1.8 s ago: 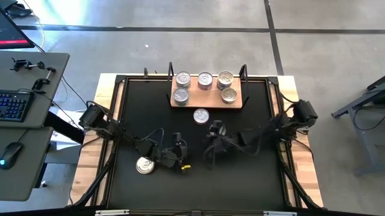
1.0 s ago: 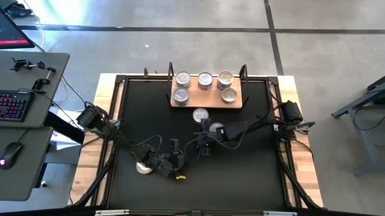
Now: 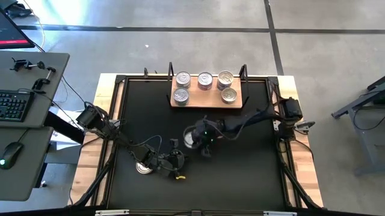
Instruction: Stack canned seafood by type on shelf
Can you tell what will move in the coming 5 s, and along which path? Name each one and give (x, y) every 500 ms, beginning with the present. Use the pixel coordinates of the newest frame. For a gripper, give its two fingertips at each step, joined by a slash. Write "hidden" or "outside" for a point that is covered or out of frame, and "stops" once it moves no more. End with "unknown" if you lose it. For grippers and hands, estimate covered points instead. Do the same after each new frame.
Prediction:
red-labelled can with silver lid: (192, 140) (191, 142) (192, 142) (194, 144) (196, 149) (201, 142) (204, 116) (205, 101) stops
left gripper: (187, 156)/(183, 165) (188, 144)/(186, 156) (195, 136)/(191, 151) (196, 137)/(192, 152) (198, 143)/(194, 157) (189, 139)/(186, 154) (179, 142)/(175, 157) (172, 149)/(167, 164) (171, 151)/(166, 165) (173, 150)/(168, 165) (182, 151)/(177, 166)
right gripper: (192, 132)/(196, 147) (205, 139)/(208, 153) (203, 146)/(207, 159) (199, 144)/(203, 159) (194, 145)/(199, 158) (199, 136)/(203, 150) (203, 110)/(206, 123) (204, 95)/(206, 109) (204, 92)/(205, 108) (209, 98)/(211, 115) (227, 130)/(230, 146)

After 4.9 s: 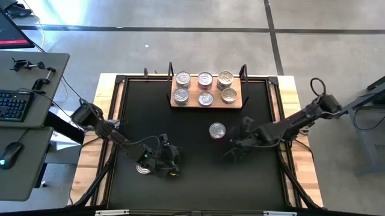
red-labelled can with silver lid: (217, 131) (213, 131) (209, 131) (204, 133) (197, 136) (193, 137) (194, 136) (195, 135) (197, 139) (198, 148) (200, 146)
left gripper: (182, 150)/(176, 166) (185, 153)/(179, 167) (188, 156)/(182, 169) (189, 156)/(183, 169) (189, 155)/(183, 167) (189, 146)/(186, 159) (192, 141)/(189, 154) (197, 133)/(193, 147) (199, 132)/(196, 147) (200, 141)/(196, 155) (196, 144)/(192, 158)
right gripper: (229, 129)/(232, 145) (220, 134)/(224, 149) (212, 139)/(216, 154) (213, 134)/(217, 148) (206, 134)/(209, 147) (203, 145)/(207, 156) (210, 151)/(212, 161) (213, 151)/(215, 162) (210, 149)/(213, 160) (206, 147)/(209, 159) (205, 141)/(208, 154)

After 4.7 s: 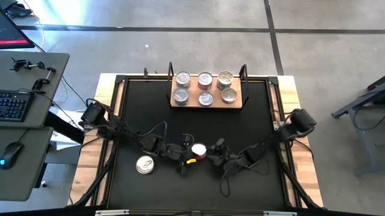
red-labelled can with silver lid: (199, 151) (201, 143) (204, 135) (206, 123) (204, 99) stops
left gripper: (200, 144)/(197, 158) (193, 144)/(189, 158) (185, 144)/(182, 158) (178, 145)/(174, 159) (169, 150)/(163, 164) (168, 150)/(162, 164) (168, 150)/(162, 164) (168, 151)/(161, 165) (164, 155)/(157, 168) (161, 159)/(152, 171) (148, 158)/(139, 171)
right gripper: (205, 146)/(208, 159) (205, 138)/(208, 151) (205, 129)/(208, 142) (205, 117)/(208, 131) (204, 93)/(205, 106) (205, 92)/(206, 106) (205, 91)/(206, 106) (205, 95)/(207, 112) (207, 121)/(209, 136) (208, 146)/(211, 161) (209, 145)/(208, 158)

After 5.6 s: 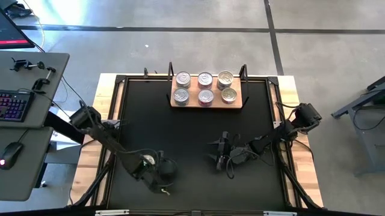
blue-labelled can with gold lid: (146, 164) (147, 163) (153, 159) (164, 152) (175, 145) (180, 144) (187, 147) (191, 151) (189, 153) (187, 152) (186, 150)
left gripper: (168, 163)/(159, 175) (149, 159)/(141, 172) (153, 156)/(146, 169) (165, 154)/(162, 166) (178, 152)/(177, 164) (185, 142)/(185, 156) (191, 141)/(187, 156) (194, 144)/(189, 159) (193, 146)/(188, 160) (191, 145)/(185, 159) (190, 144)/(185, 158)
right gripper: (207, 143)/(206, 155) (207, 143)/(206, 155) (207, 143)/(206, 155) (207, 143)/(206, 155) (207, 143)/(206, 155) (208, 147)/(206, 160) (206, 150)/(204, 164) (199, 148)/(200, 159) (194, 148)/(197, 160) (197, 148)/(198, 161) (201, 150)/(200, 162)

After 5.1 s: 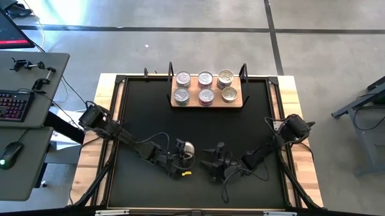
blue-labelled can with gold lid: (186, 150) (191, 148) (196, 150) (199, 152) (210, 140) (225, 112) (229, 92) stops
left gripper: (190, 143)/(185, 158) (194, 142)/(189, 156) (198, 143)/(194, 157) (197, 143)/(194, 158) (189, 141)/(185, 158) (182, 144)/(177, 159) (182, 147)/(177, 162) stops
right gripper: (202, 150)/(200, 162) (202, 151)/(201, 163) (198, 148)/(201, 161) (197, 146)/(201, 160) (208, 133)/(211, 147) (224, 106)/(227, 119) (228, 86)/(229, 100) (229, 86)/(230, 100) (229, 86)/(230, 100) (229, 85)/(230, 102) (229, 86)/(230, 103)

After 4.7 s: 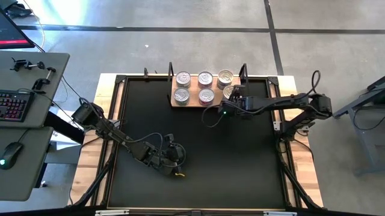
left gripper: (182, 148)/(177, 163) (182, 148)/(177, 163) (182, 148)/(177, 163) (182, 148)/(177, 163) (182, 148)/(177, 163) (180, 150)/(174, 165) (179, 151)/(173, 166) (180, 151)/(173, 166) (182, 148)/(175, 163) (184, 143)/(178, 157) (185, 137)/(180, 150)
right gripper: (230, 85)/(231, 102) (229, 87)/(229, 104) (228, 88)/(228, 103) (227, 87)/(227, 103) (223, 88)/(223, 104) (211, 89)/(212, 105) (205, 89)/(206, 105) (218, 88)/(218, 101) (233, 99)/(233, 108) (243, 118)/(244, 123) (247, 132)/(248, 134)

